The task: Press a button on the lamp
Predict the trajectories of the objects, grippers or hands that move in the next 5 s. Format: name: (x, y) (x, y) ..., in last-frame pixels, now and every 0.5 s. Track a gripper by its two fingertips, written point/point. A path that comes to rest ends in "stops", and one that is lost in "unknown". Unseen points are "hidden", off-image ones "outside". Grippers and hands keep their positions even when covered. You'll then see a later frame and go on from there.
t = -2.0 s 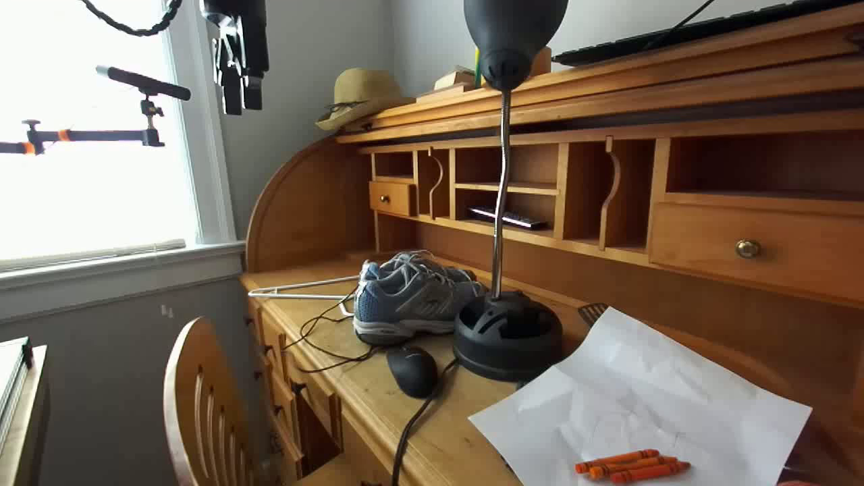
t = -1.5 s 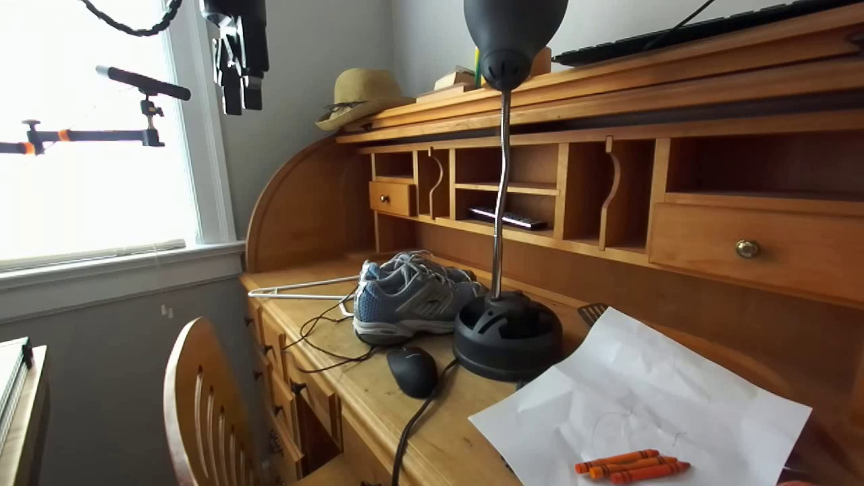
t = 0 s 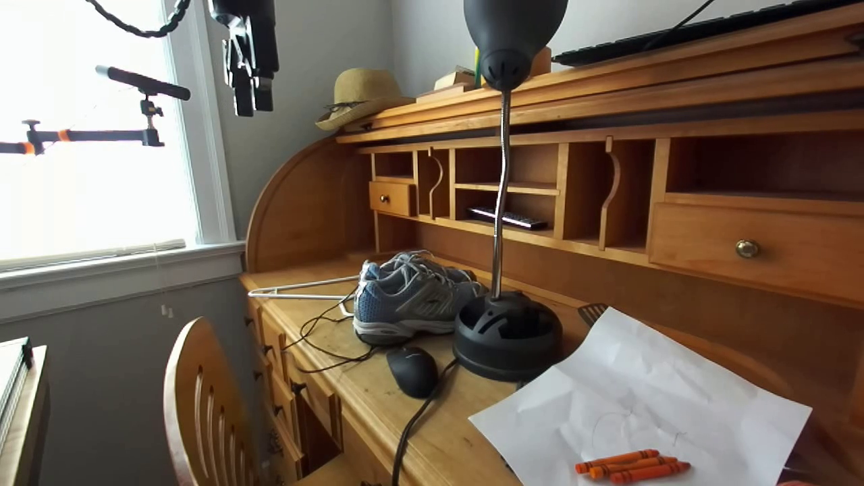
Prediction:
gripper: (265, 111)/(247, 117) (309, 133)/(291, 136) (354, 152)/(335, 159) (403, 180)/(397, 183) (444, 203)/(444, 204) (468, 204)/(468, 204) (468, 211)/(467, 211) (472, 220)/(471, 220) (503, 224)/(503, 224) (502, 231)/(501, 231) (518, 233)/(518, 234)

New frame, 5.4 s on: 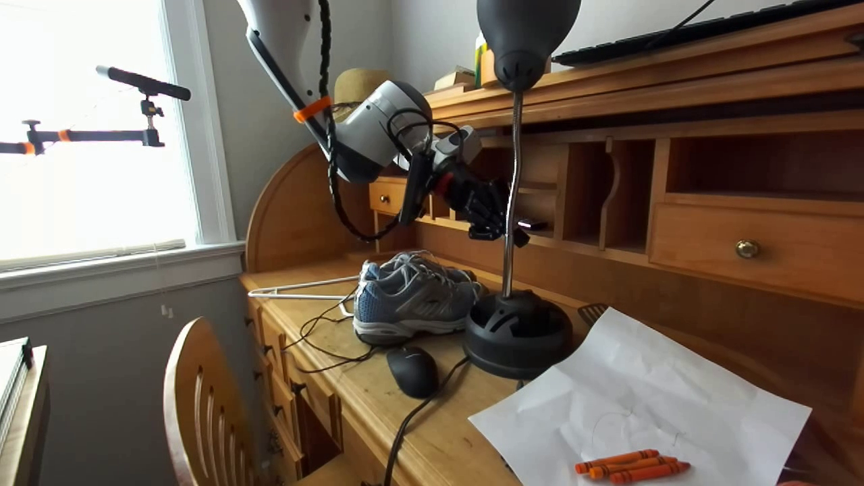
gripper: (528, 241)/(528, 242) (529, 256)/(528, 256) (530, 259)/(530, 260) (530, 262)/(530, 262) (533, 275)/(533, 276) (534, 284)/(534, 284) (537, 285)/(536, 285) (538, 286)/(538, 286) (538, 286)/(538, 286) (526, 267)/(526, 267) (500, 253)/(499, 253)

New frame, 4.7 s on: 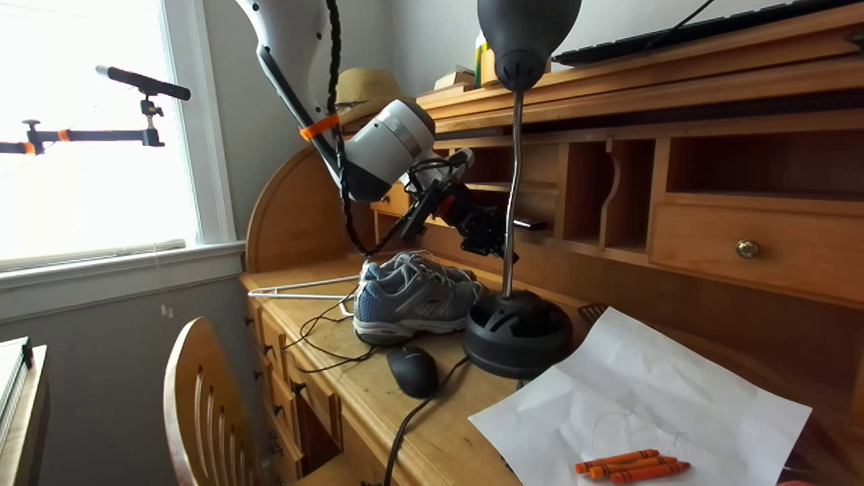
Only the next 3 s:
gripper: (518, 262)/(517, 262) (494, 250)/(493, 250) (476, 244)/(476, 244) (450, 227)/(450, 227) (403, 221)/(403, 221) (369, 168)/(369, 169) (346, 96)/(343, 100)

